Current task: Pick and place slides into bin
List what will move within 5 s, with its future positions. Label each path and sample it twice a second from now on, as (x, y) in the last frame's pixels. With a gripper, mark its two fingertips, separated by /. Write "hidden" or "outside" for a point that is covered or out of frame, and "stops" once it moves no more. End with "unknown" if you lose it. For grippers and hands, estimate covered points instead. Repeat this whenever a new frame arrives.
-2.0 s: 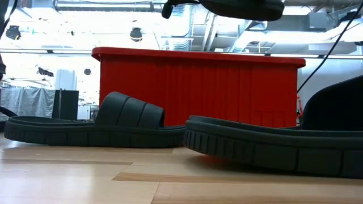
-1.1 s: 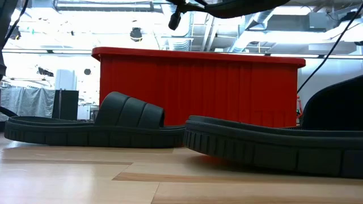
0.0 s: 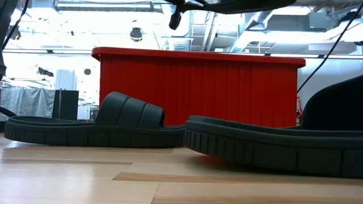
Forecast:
black slide sandal: (246, 1) (241, 4) (231, 11) (221, 23) hidden hidden hidden (145, 51) (139, 48) (135, 50) hidden
robot's left gripper: (209, 5)/(209, 5) (205, 10)/(205, 9) (202, 14)/(202, 14) (190, 22)/(190, 21) (171, 27)/(171, 27) (154, 41)/(154, 41) (132, 51)/(132, 50) (136, 36)/(136, 36) (131, 33)/(131, 33) (128, 40)/(128, 40) (135, 59)/(135, 59)
robot's right gripper: (238, 2)/outside (239, 3)/outside (241, 5)/outside (244, 8)/outside (246, 9)/outside (246, 9)/outside (251, 18)/(251, 11) (251, 20)/(251, 13) (250, 21)/(251, 14) (255, 28)/(254, 21) (251, 29)/(251, 22)

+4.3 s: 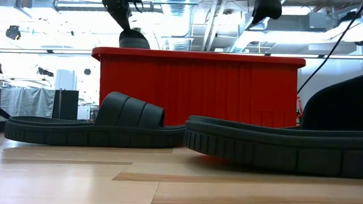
robot's left gripper: (129, 34)/(129, 34) (133, 52)/(133, 52) (137, 62)/(137, 62) (137, 63)/(137, 63) (139, 62)/(138, 62) (139, 62)/(138, 62) (139, 62)/(138, 62) (140, 68)/(138, 68) (142, 73)/(139, 74) stops
robot's right gripper: (253, 24)/(253, 17) (253, 30)/(253, 23) (249, 30)/(249, 23) stops

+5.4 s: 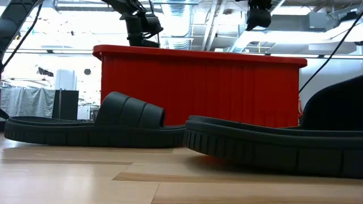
robot's left gripper: (142, 73)/(140, 75) (142, 73)/(141, 74) (149, 18)/(151, 15) outside outside outside outside outside stops
robot's right gripper: (247, 31)/(247, 24) (247, 31)/(247, 25) (237, 30)/(239, 28) (234, 24)/(235, 26) outside outside/(206, 2) (206, 60)/(207, 65) (183, 88)/(188, 93) (188, 99)/(196, 103) (191, 101)/(201, 106) (190, 115)/(202, 120)

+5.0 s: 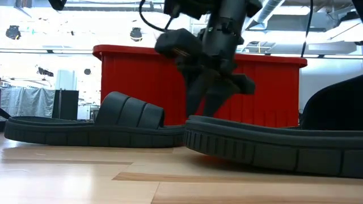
black slide sandal: (105, 126) (106, 121) (96, 124) (109, 119) (152, 74) (183, 24) (198, 28) (216, 47) hidden hidden hidden
robot's left gripper: outside outside outside outside (83, 5)/outside (83, 5)/outside (83, 5)/outside (84, 13)/(84, 4) (84, 15)/(85, 7) (82, 18)/(85, 11) (84, 14)/(87, 7)
robot's right gripper: (190, 115)/(202, 120) (186, 150)/(203, 153) (187, 150)/(187, 150) (197, 116)/(197, 116) (219, 46)/(219, 46) (227, 3)/(227, 3) (226, 7)/(226, 7) (230, 28)/(230, 28) (227, 53)/(227, 53) (223, 68)/(223, 68) (221, 76)/(221, 76)

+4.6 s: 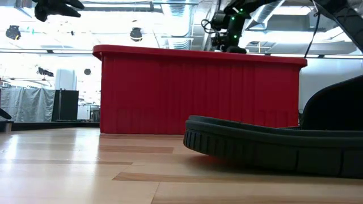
robot's left gripper: (82, 18)/(85, 11) (84, 14)/(87, 7) (84, 14)/(87, 6) (84, 14)/(87, 6) (84, 14)/(87, 6) (84, 14)/(87, 6) (84, 14)/(87, 6) (84, 14)/(87, 6) (84, 14)/(87, 7) (84, 14)/(87, 6) (86, 8)/outside
robot's right gripper: (223, 71)/(223, 71) (221, 77)/(221, 77) (219, 88)/(219, 88) (218, 89)/(218, 89) (217, 89)/(216, 88) (215, 88)/(214, 88) (215, 88)/(213, 87) (216, 83)/(214, 80) (207, 37)/(208, 34) outside outside

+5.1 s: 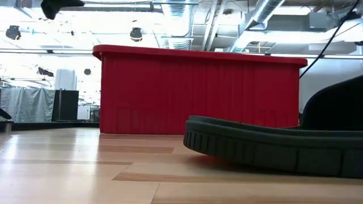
black slide sandal: (303, 137) (303, 137) (303, 137) (303, 137) (303, 137) (302, 123) (301, 112) (304, 126) (286, 116) (242, 68) (211, 34)
robot's right gripper: outside outside outside outside outside outside outside outside outside (301, 37)/(301, 37) (260, 25)/(260, 25)

